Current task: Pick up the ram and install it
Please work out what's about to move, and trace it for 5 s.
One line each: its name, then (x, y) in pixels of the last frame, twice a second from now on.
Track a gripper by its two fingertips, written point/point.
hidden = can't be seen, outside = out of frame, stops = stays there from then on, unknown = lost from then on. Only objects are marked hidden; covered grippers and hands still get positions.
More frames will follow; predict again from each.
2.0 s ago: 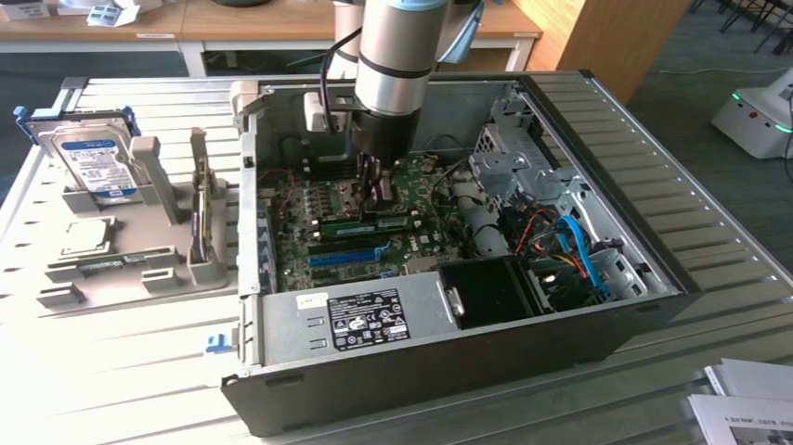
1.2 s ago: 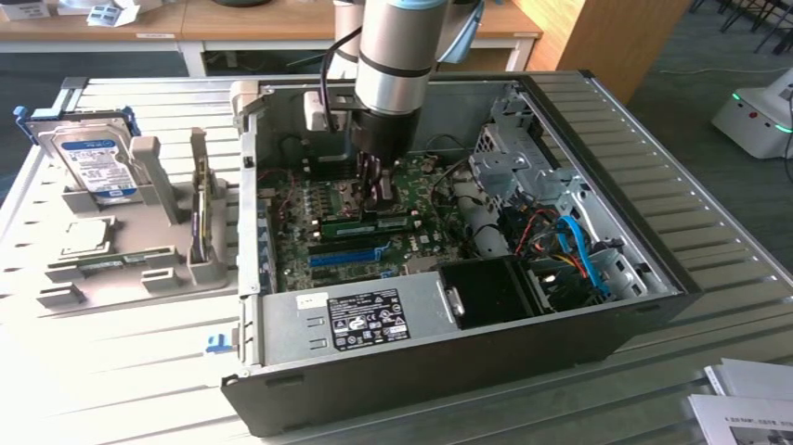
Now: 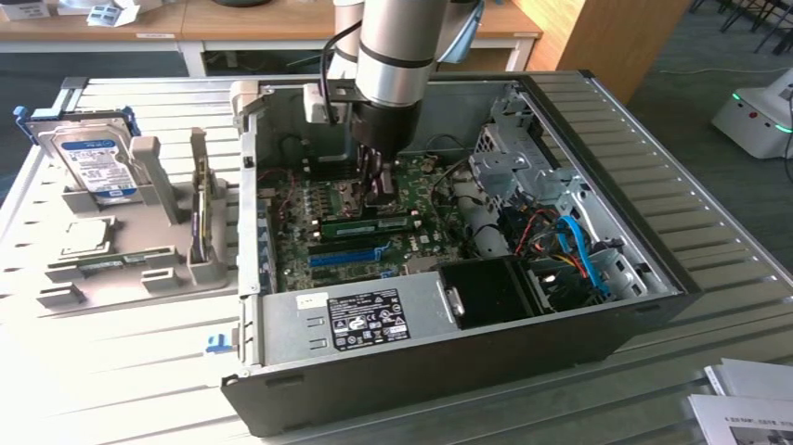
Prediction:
black gripper: (369, 216)/(368, 206) (369, 216)/(368, 206) (369, 212)/(368, 202) (370, 207)/(369, 198) (370, 204)/(369, 194) (371, 200)/(370, 190) (372, 195)/(370, 185) (372, 191)/(371, 181) (372, 186)/(371, 176) (373, 182)/(372, 172) (373, 178)/(372, 169)

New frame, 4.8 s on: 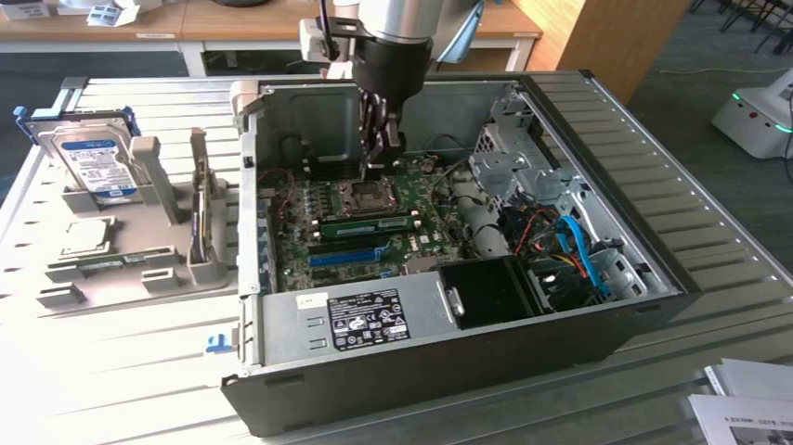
black gripper: (373, 179)/(372, 169) (373, 178)/(372, 168) (373, 178)/(372, 168) (373, 178)/(372, 168) (373, 177)/(372, 167) (374, 177)/(373, 167) (375, 177)/(374, 167) (377, 177)/(376, 167) (379, 177)/(378, 167) (385, 176)/(383, 166) (391, 175)/(390, 165)

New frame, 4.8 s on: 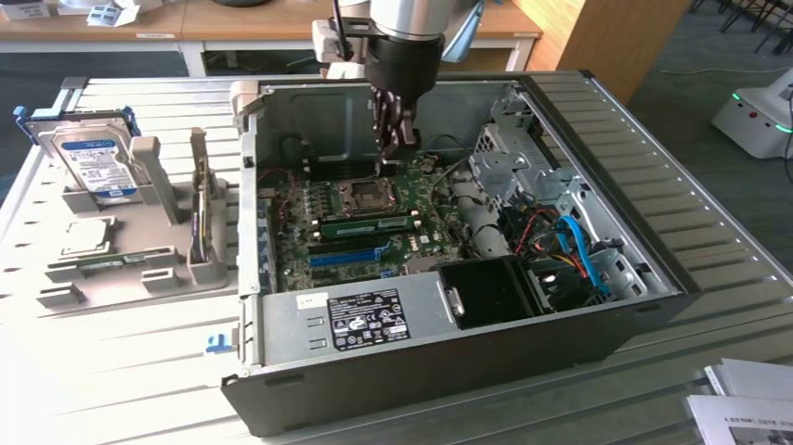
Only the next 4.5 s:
black gripper: (388, 176)/(387, 166) (396, 175)/(395, 165) (404, 174)/(402, 164) (408, 174)/(406, 164) (412, 173)/(411, 163) stops

